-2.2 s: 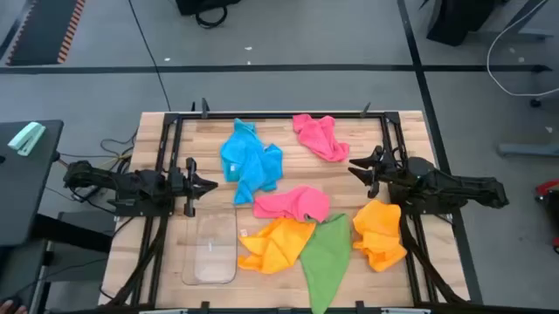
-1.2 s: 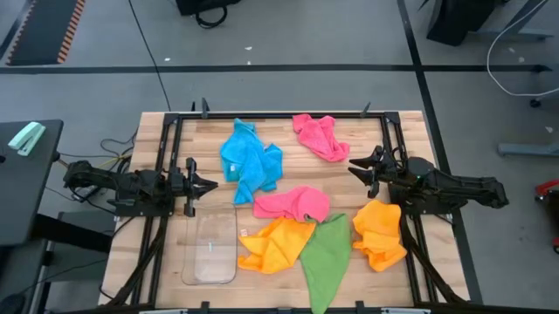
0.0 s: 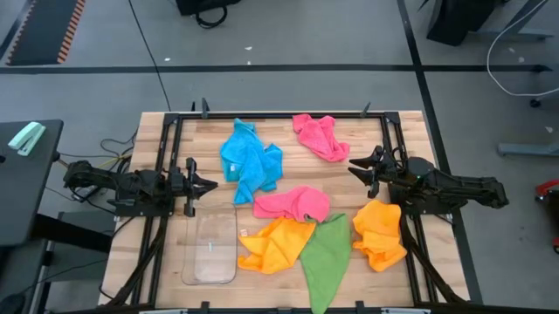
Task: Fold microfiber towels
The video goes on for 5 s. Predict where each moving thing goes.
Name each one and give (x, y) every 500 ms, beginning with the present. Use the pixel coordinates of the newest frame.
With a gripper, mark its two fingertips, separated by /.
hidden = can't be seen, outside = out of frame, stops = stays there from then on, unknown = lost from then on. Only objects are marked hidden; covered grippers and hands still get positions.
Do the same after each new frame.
robot's left gripper: (218, 185)/(218, 187) (215, 179)/(215, 181) (215, 180)/(215, 181) (214, 191)/(213, 192) (214, 174)/(214, 175) (213, 169)/(213, 169) (208, 156)/(209, 158) (208, 154)/(208, 155) (215, 161)/(215, 162) stops
robot's right gripper: (348, 168)/(349, 161) (348, 167)/(349, 161) (349, 166)/(350, 160) (350, 176)/(348, 169) (334, 173)/(336, 167) (311, 177)/(314, 170) (299, 163)/(302, 156) (298, 156)/(302, 149) (299, 153)/(304, 145) (298, 148)/(304, 141) (295, 136)/(301, 129)

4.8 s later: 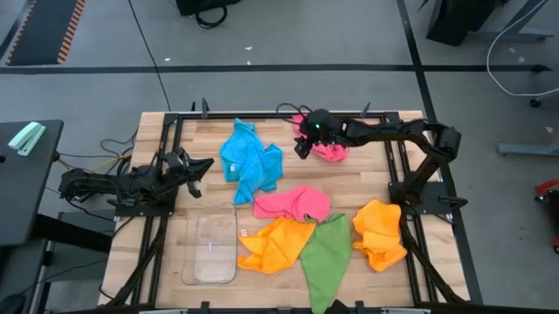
pink microfiber towel: (321, 138) (321, 138) (321, 138) (321, 138) (321, 138) (318, 141) (314, 144) (305, 151) (296, 158) (292, 166) (304, 179)
robot's right gripper: (295, 139)/(301, 132) (295, 134)/(302, 127) (303, 132)/(310, 127) (305, 140)/(310, 134) (302, 144)/(307, 136) (306, 150)/(309, 144) (302, 151)/(302, 150) (302, 149)/(303, 149) (295, 155)/(295, 154) (293, 149)/(293, 148) (304, 161)/(304, 160)

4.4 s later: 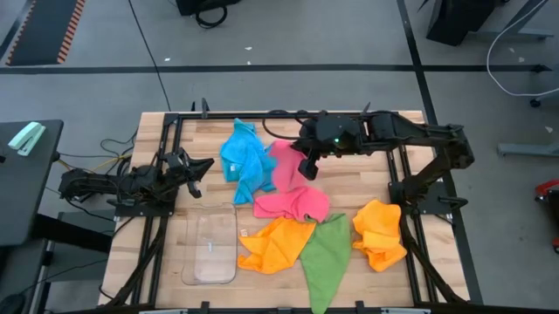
pink microfiber towel: (289, 164) (301, 176) (313, 189) (313, 186) (310, 181) (309, 179) (304, 173) (300, 171) (300, 173) (301, 175) (301, 170)
robot's left gripper: (214, 160)/(215, 162) (215, 160)/(215, 162) (215, 160)/(215, 161) (214, 160)/(215, 161) (215, 162)/(215, 163) (223, 169)/(223, 170) (240, 167)/(240, 168) (261, 169)/(262, 175) (276, 166)/(278, 175) (279, 170)/(279, 176) (279, 160)/(279, 161)
robot's right gripper: (292, 147)/(292, 147) (299, 156)/(299, 155) (320, 175)/(320, 175) (313, 164)/(313, 163) (308, 161)/(309, 161) (306, 160)/(306, 159) (303, 152)/(303, 152) (302, 155)/(302, 155) (301, 163)/(301, 162) (303, 163)/(303, 163) (310, 164)/(310, 163)

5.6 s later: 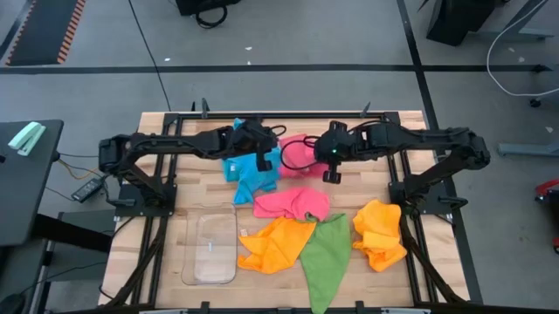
pink microfiber towel: (300, 158) (307, 152) (310, 167) (307, 161) (309, 155) (309, 152) (309, 153) (308, 154) (307, 156) stops
robot's left gripper: (279, 139)/(279, 139) (277, 135)/(277, 135) (277, 140)/(277, 141) (279, 137)/(279, 138) (287, 134)/(287, 135) (286, 130)/(286, 131) (287, 133)/(287, 134) (287, 135)/(287, 135) (285, 135)/(287, 140) (284, 143)/(285, 151) (279, 156)/(279, 161)
robot's right gripper: (319, 154)/(319, 153) (322, 153)/(322, 152) (324, 161)/(324, 160) (328, 156)/(328, 155) (332, 149)/(332, 149) (331, 139)/(331, 139) (325, 142)/(325, 141) (323, 147)/(325, 141) (320, 156)/(322, 149) (310, 167)/(312, 161) (300, 171)/(301, 165)

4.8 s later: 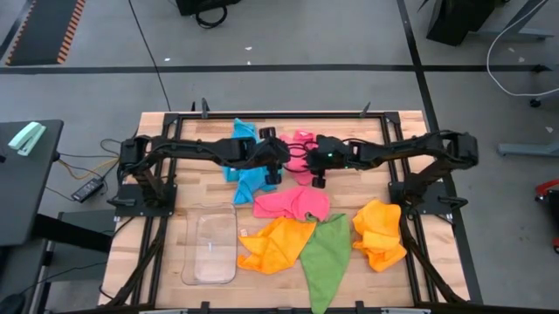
pink microfiber towel: (303, 156) (304, 157) (304, 157) (304, 157) (304, 157) (305, 157) (308, 156) (312, 158) (314, 160) stops
robot's left gripper: (283, 152)/(284, 158) (278, 160)/(278, 164) (278, 162)/(278, 165) (277, 164)/(277, 167) (272, 173)/(272, 174) (263, 172)/(263, 173) (262, 171)/(262, 173) (264, 171)/(264, 171) (264, 171)/(264, 171) (265, 171)/(265, 171) (255, 169)/(255, 169)
robot's right gripper: (301, 167)/(302, 161) (305, 171)/(305, 168) (317, 155)/(317, 155) (311, 170)/(311, 165) (309, 173)/(309, 168) (313, 160)/(313, 160) (334, 144)/(334, 143) (348, 155)/(350, 152) (333, 174)/(334, 165) (327, 191)/(328, 183) (326, 189)/(326, 184)

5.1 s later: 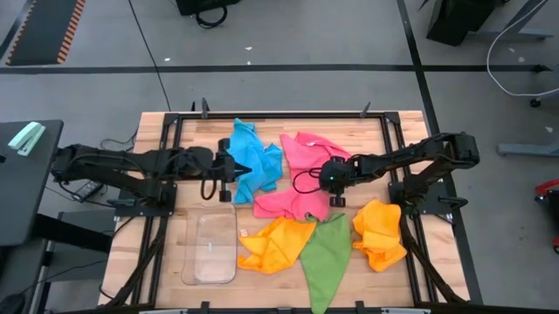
pink microfiber towel: (314, 163) (314, 163) (314, 163) (314, 163) (314, 164) (314, 164) (314, 166) (310, 166) (305, 165) (302, 166) (299, 169)
robot's left gripper: (252, 170)/(252, 171) (244, 172)/(244, 173) (244, 172)/(244, 174) (244, 172)/(244, 174) (240, 175)/(240, 176) (240, 177)/(240, 179) (241, 177)/(241, 180) (251, 179)/(251, 181) (264, 174)/(265, 181) (274, 173)/(276, 183) (277, 166)/(279, 179)
robot's right gripper: (327, 188)/(327, 183) (328, 188)/(328, 186) (327, 189)/(327, 186) (328, 190)/(327, 183) (331, 189)/(331, 188) (333, 188)/(333, 188) (335, 190)/(335, 190) (322, 172)/(322, 172) (312, 154)/(312, 154) (307, 154)/(307, 154) (301, 155)/(301, 155)

